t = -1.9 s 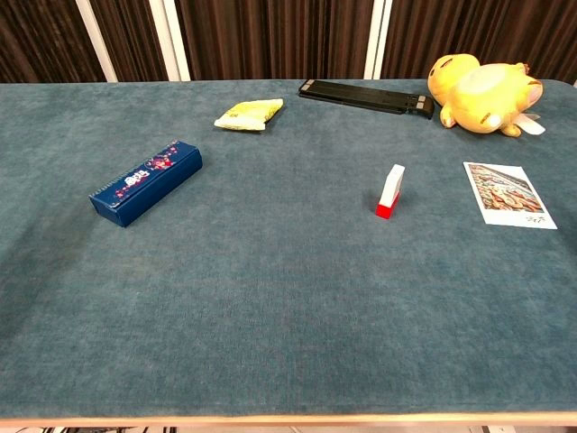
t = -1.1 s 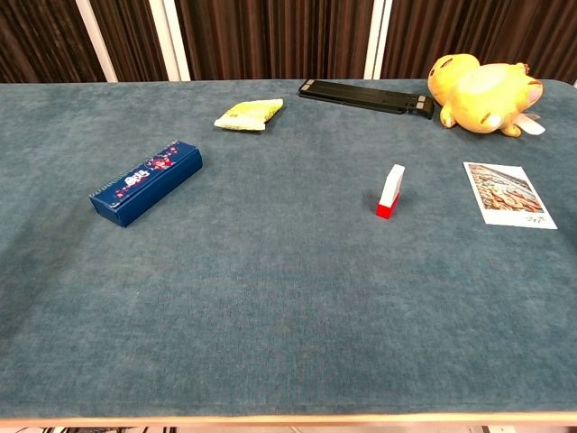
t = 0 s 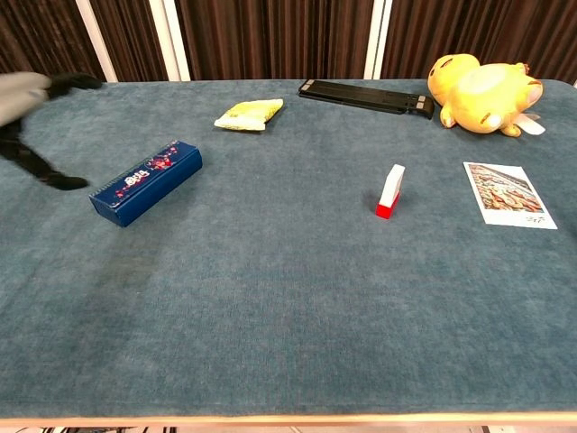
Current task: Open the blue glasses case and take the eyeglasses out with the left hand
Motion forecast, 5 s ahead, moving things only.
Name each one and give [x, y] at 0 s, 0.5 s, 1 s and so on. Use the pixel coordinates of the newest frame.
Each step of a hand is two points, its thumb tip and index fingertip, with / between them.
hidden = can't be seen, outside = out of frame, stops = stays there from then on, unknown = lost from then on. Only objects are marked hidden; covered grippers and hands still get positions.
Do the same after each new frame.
blue glasses case: [146, 182] [146, 182] [144, 181] [142, 180] [142, 180] [142, 180] [142, 180] [142, 180] [142, 179] [143, 178] [144, 170]
left robot hand: [87, 184]/[101, 85] [144, 202]/[162, 121] [114, 193]/[127, 116] [79, 181]/[90, 107] [67, 173]/[80, 97] [75, 176]/[87, 106] [94, 189]/[110, 126] [100, 191]/[116, 133] [97, 187]/[114, 139] [97, 172]/[118, 136] [96, 147]/[112, 111]

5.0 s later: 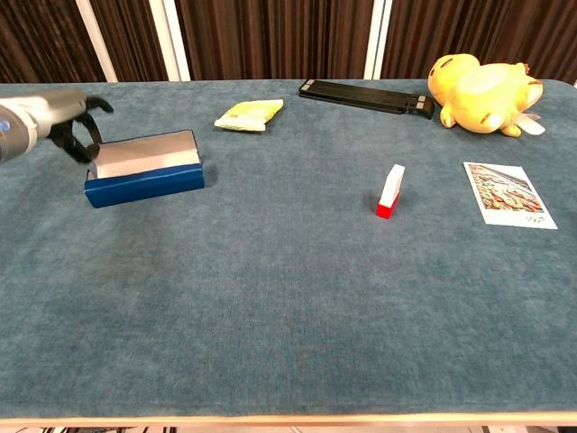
blue glasses case: [144, 170] [145, 171] [145, 172] [144, 172] [132, 178] [112, 203] [127, 231] [141, 231] stops
left robot hand: [96, 147]/[112, 111] [105, 130]/[114, 90] [70, 175]/[97, 134] [65, 209]/[92, 177] [63, 223]/[88, 192] [89, 248]/[116, 218] [156, 247]/[182, 218] [171, 217]/[188, 205] [171, 197]/[192, 172] [155, 185]/[171, 165] [151, 191]/[164, 176]

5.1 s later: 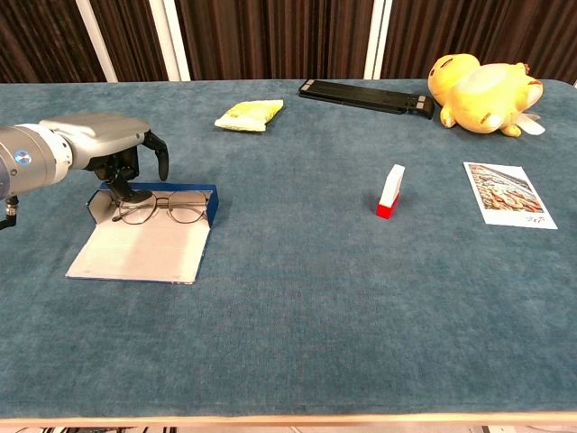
blue glasses case: [144, 231] [142, 231] [134, 227] [120, 192] [114, 190] [111, 190] [111, 186] [111, 188] [114, 193] [119, 196] [119, 196]
wire-frame eyeglasses: [162, 207] [160, 206] [154, 200] [136, 163] [125, 164] [121, 165] [118, 165] [110, 196] [103, 232] stops
left robot hand: [151, 193]/[163, 179] [153, 192]/[162, 184] [149, 184]/[159, 177] [129, 148]/[139, 138] [118, 149]/[126, 138] [114, 149]/[122, 137] [113, 144]/[122, 132] [113, 146]/[122, 134] [112, 152]/[120, 134] [107, 173]/[112, 149] [91, 216]/[97, 202]

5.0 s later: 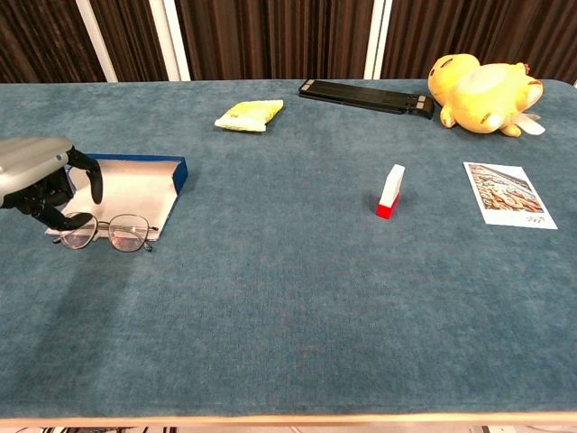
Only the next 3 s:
wire-frame eyeglasses: [105, 232] [105, 232] [105, 232] [107, 228] [150, 210] [230, 213] [237, 219]
left robot hand: [91, 216]/[97, 202] [94, 223]/[99, 211] [105, 228]/[109, 219] [110, 222]/[112, 216] [151, 203]/[154, 198] [230, 207]/[232, 201] [226, 215]/[236, 176]

